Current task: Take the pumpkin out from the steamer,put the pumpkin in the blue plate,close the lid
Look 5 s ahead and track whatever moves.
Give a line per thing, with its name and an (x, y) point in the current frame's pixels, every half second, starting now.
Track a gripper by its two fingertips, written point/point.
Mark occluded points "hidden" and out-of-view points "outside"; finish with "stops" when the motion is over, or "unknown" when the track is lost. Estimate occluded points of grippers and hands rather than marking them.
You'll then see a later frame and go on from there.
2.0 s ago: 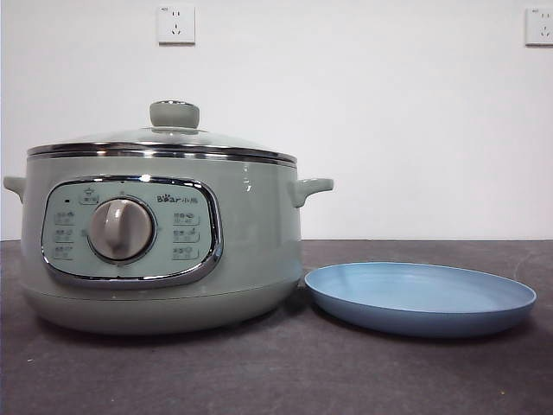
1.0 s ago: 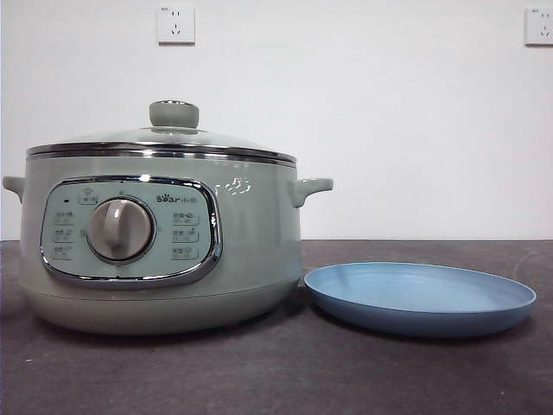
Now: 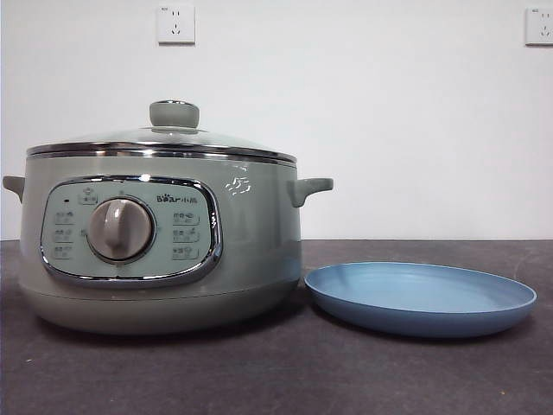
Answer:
glass steamer lid with knob: (162, 134) (162, 134) (162, 134) (162, 134) (162, 134) (155, 115) (120, 50) (82, 2) hidden hidden hidden
left gripper: outside (49, 28)/(50, 23) (129, 69)/(151, 57) (156, 122)/(210, 105) (157, 129)/(203, 123) (152, 104)/(192, 101) (136, 60)/(176, 59) outside outside outside outside
right gripper: outside outside outside outside outside outside outside (356, 41)/(378, 59) (161, 25)/(242, 74) (114, 195)/(199, 218) (139, 197)/(209, 199)

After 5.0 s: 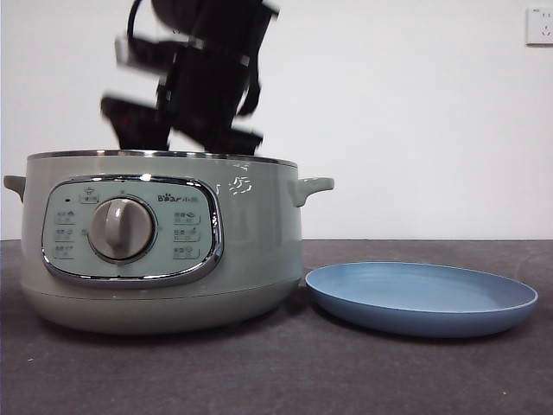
glass steamer lid with knob: hidden hidden hidden hidden hidden (111, 25) (144, 98) (167, 128) (164, 133) stops
small orange pumpkin: hidden (443, 30) (437, 193) (414, 274) stops
left gripper: outside outside outside outside outside outside (150, 102)/(190, 99) (166, 118)/(204, 114) (163, 125)/(202, 122) (159, 127)/(199, 124) (137, 126)/(188, 121)
right gripper: (129, 203)/(198, 206) (386, 55)/(464, 28) (392, 203)/(477, 188) (372, 285)/(453, 270) (366, 274)/(456, 268) (361, 195)/(451, 203) outside outside outside outside outside

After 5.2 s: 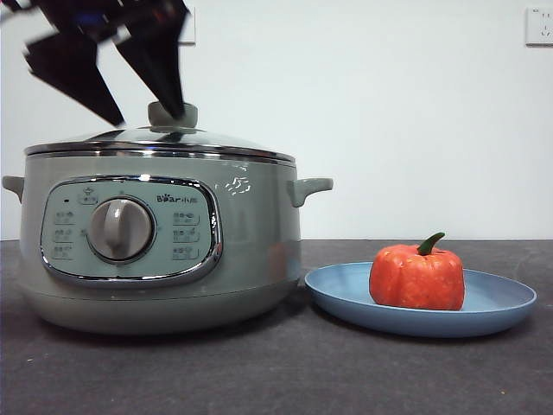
right gripper: outside outside (510, 2)/(512, 8) (517, 21)/(520, 30) (517, 21)/(520, 31) (517, 20)/(520, 30) (517, 22)/(520, 31) (517, 22)/(520, 31) (517, 22)/(520, 31) (526, 24)/(530, 34) outside

